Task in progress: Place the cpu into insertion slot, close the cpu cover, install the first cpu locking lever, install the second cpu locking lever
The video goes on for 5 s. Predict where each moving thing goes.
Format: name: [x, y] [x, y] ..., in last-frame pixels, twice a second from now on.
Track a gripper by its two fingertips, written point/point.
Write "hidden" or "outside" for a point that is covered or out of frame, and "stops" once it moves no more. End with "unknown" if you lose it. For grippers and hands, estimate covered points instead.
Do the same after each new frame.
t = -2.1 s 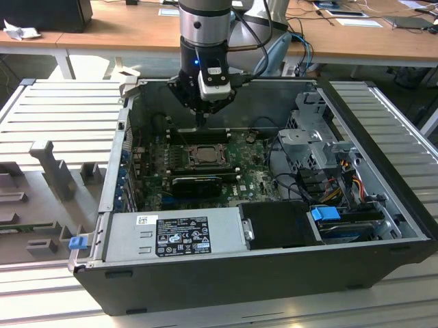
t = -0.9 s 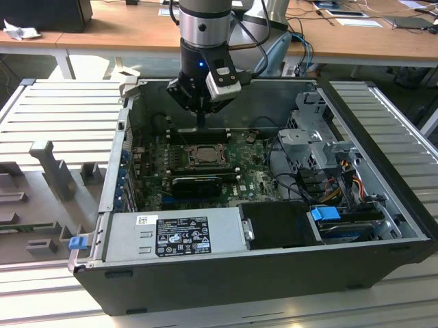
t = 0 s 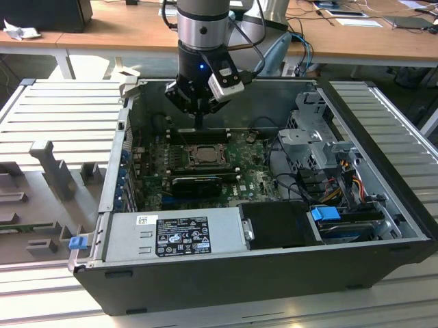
gripper: [199, 128]/[198, 128] [190, 129]/[190, 129] [182, 132]/[182, 132] [177, 134]/[177, 134] [172, 135]/[172, 135] [170, 135]/[170, 135] [169, 131]/[169, 131] stops

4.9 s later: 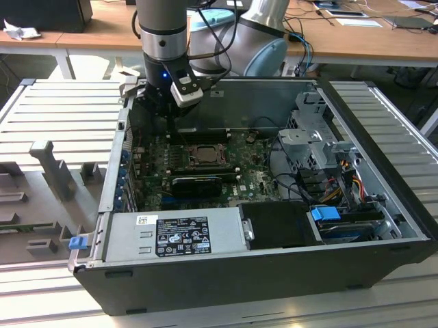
metal CPU locking lever: [181, 135] [183, 135] [185, 134] [186, 134] [188, 134] [189, 133] [191, 133] [194, 135] [197, 136] [201, 138] [203, 139]
gripper: [172, 130]/[171, 130] [174, 130]/[174, 130] [177, 130]/[176, 130] [181, 130]/[181, 130] [184, 130]/[183, 130] [185, 130]/[185, 130] [186, 130]/[186, 130] [188, 130]/[188, 130] [190, 131]/[190, 131] stops

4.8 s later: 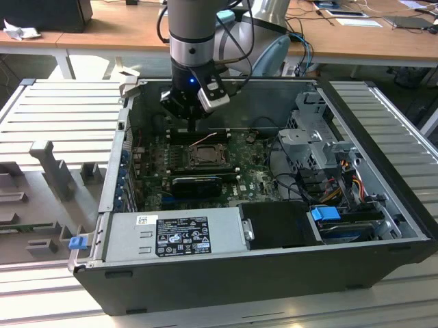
gripper: [192, 131]/[192, 131] [192, 131]/[192, 131] [192, 132]/[192, 132] [192, 132]/[192, 132] [194, 133]/[193, 133] [196, 135]/[196, 135] [198, 136]/[198, 136] [202, 137]/[202, 137] [206, 137]/[206, 137] stops

